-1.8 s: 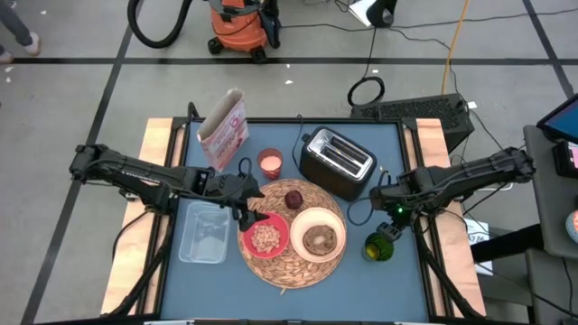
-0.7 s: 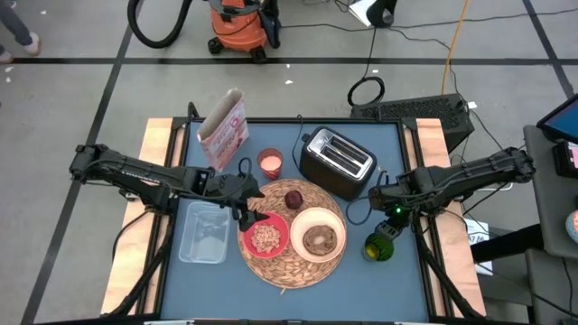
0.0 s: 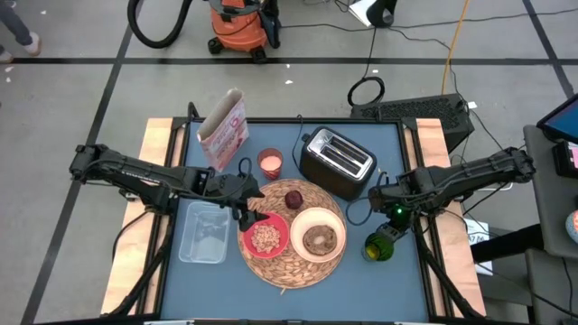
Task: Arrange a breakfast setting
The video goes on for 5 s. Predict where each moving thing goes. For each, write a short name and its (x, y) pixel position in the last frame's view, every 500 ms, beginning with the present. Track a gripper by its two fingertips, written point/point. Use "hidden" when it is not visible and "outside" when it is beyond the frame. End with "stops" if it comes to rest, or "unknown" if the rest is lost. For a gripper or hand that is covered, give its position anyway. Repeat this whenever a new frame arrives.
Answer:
robot's right gripper: (391, 242)/(393, 240) (391, 242)/(393, 240) (392, 243)/(396, 238) (394, 246)/(399, 241) (396, 245)/(397, 244) (396, 245)/(397, 244) (398, 247)/(398, 247) (398, 247)/(398, 247) (402, 246)/(402, 245) (410, 244)/(410, 244) (415, 243)/(415, 243)

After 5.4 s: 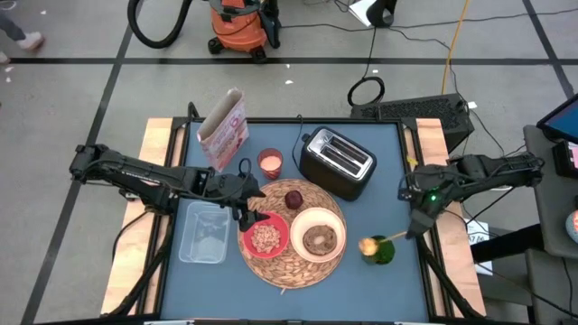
gold spoon: (379, 242) (348, 209) (327, 185) (309, 182) (294, 183) (285, 169) (281, 169) (280, 161) (280, 158) stops
robot's left gripper: (266, 196)/(270, 217) (266, 196)/(270, 217) (268, 196)/(272, 216) (286, 184)/(285, 209) (287, 172)/(285, 201) (283, 149)/(290, 175) (289, 148)/(296, 173) (289, 143)/(297, 169) (291, 147)/(297, 164) (293, 149)/(295, 156) (293, 151)/(294, 154)
robot's right gripper: (408, 240)/(408, 240) (372, 212)/(372, 212) (343, 189)/(343, 189) (317, 182)/(317, 182) (304, 180)/(304, 179) (302, 163)/(302, 163) (302, 158)/(303, 158) (303, 149)/(303, 149) stops

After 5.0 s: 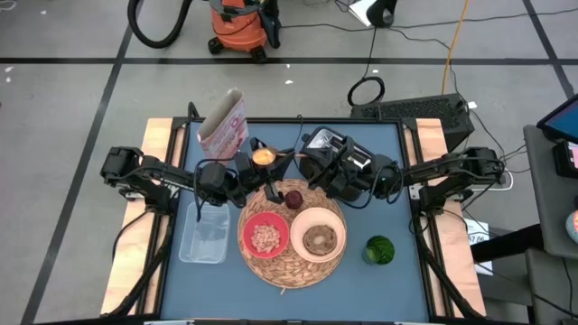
gold spoon: (277, 156) (277, 155) (277, 155) (277, 156) (277, 155) (275, 152) (270, 148) (266, 144) (249, 148) (240, 161) (239, 182)
robot's left gripper: (293, 151)/(294, 154) (293, 151)/(294, 153) (293, 151)/(294, 153) (293, 151)/(294, 153) (293, 151)/(294, 153) (292, 147)/(293, 149) (288, 143)/(289, 144) (281, 139)/(282, 140) (264, 138)/(265, 140) (252, 153)/(253, 153) (252, 200)/(253, 200)
robot's right gripper: (302, 150)/(302, 150) (302, 151)/(302, 150) (301, 151)/(302, 150) (300, 153)/(304, 148) (299, 149)/(308, 140) stops

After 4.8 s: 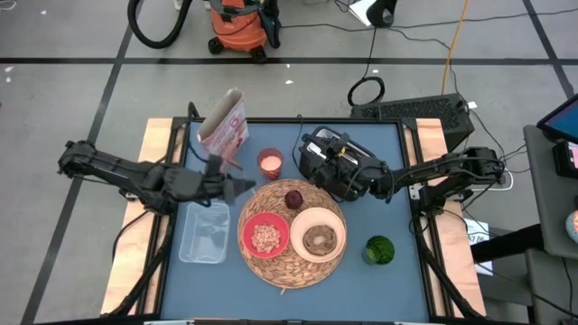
gold spoon: (240, 174) (238, 194) (236, 214) (235, 230) (234, 227) (230, 226) (223, 226) (230, 229) stops
robot's left gripper: (256, 181)/(257, 181) (247, 221)/(249, 220) (236, 223)/(237, 223) (235, 223)/(236, 223) (236, 221)/(238, 221) (230, 221)/(232, 222) (220, 220)/(221, 220) (231, 223)/(232, 223) stops

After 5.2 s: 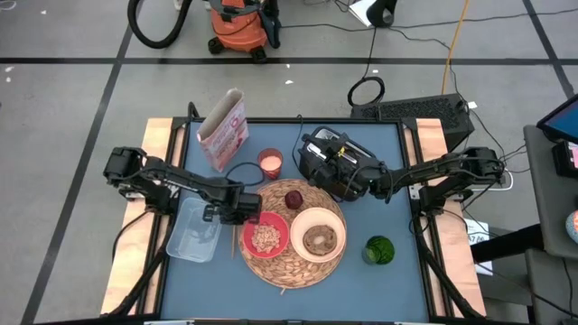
robot's left gripper: (234, 223)/(236, 223) (234, 223)/(236, 223) (231, 223)/(239, 223) (233, 223)/(240, 223) (238, 217)/(244, 218) (278, 191)/(279, 198) (257, 162)/(257, 171) (221, 150)/(222, 159) (215, 160)/(216, 168) (210, 164)/(211, 172) (216, 168)/(216, 176)
robot's right gripper: (299, 148)/(306, 137) (299, 148)/(306, 137) (299, 148)/(306, 137) (299, 148)/(306, 137) (299, 148)/(306, 137) (298, 150)/(306, 138) (297, 155)/(306, 143) (320, 152)/(327, 138) (354, 147)/(361, 134) (360, 158)/(365, 143) (368, 159)/(372, 144)

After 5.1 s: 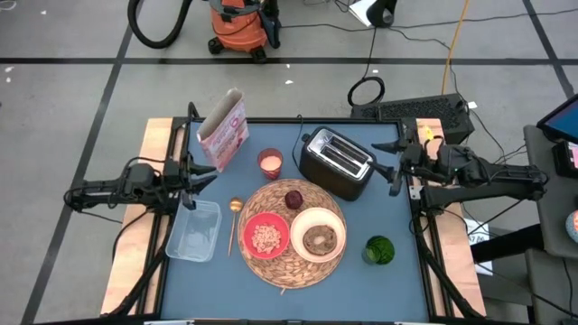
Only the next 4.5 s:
robot's left gripper: (217, 169)/(218, 176) (219, 170)/(220, 177) (219, 170)/(220, 177) (219, 170)/(220, 177) (219, 170)/(220, 177) (225, 176)/(226, 183) stops
robot's right gripper: (368, 160)/(372, 146) (366, 169)/(370, 156) (367, 174)/(371, 162) (366, 177)/(369, 166) (362, 179)/(365, 167) stops

